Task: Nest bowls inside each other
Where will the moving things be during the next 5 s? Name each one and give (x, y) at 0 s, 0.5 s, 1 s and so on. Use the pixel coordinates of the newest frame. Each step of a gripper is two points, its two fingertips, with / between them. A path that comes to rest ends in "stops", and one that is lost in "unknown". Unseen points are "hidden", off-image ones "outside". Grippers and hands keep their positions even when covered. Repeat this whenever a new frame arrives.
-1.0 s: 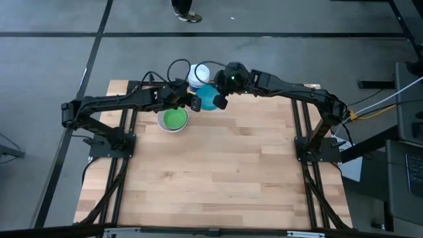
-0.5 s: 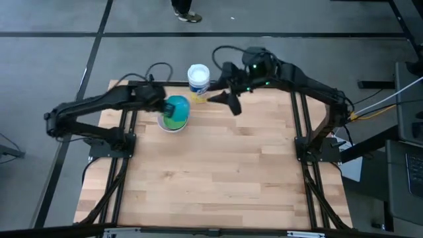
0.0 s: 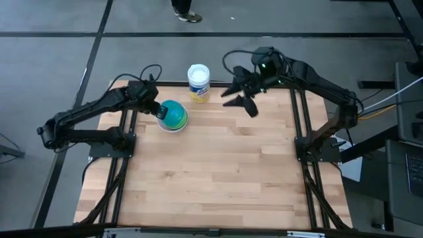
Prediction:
teal bowl: (172, 113) (172, 118) (174, 119) (176, 119) (177, 119) (175, 122) stops
robot's left gripper: (161, 109)/(161, 109) (161, 114)/(161, 114) (167, 110)/(169, 112) (163, 109)/(166, 111) (168, 110)/(171, 111) (171, 113)/(171, 113) (167, 113)/(167, 113) (167, 112)/(169, 113) (162, 95)/(162, 96) (162, 113)/(161, 114) (168, 126)/(168, 128)
robot's right gripper: (223, 105)/(221, 96) (238, 94)/(237, 86) (249, 92)/(247, 84) (259, 85)/(256, 77) (258, 85)/(256, 76) (258, 84)/(256, 77) (257, 84)/(256, 76) (257, 85)/(255, 77) (279, 98)/(278, 90) (263, 122)/(263, 115) (262, 131)/(262, 123)

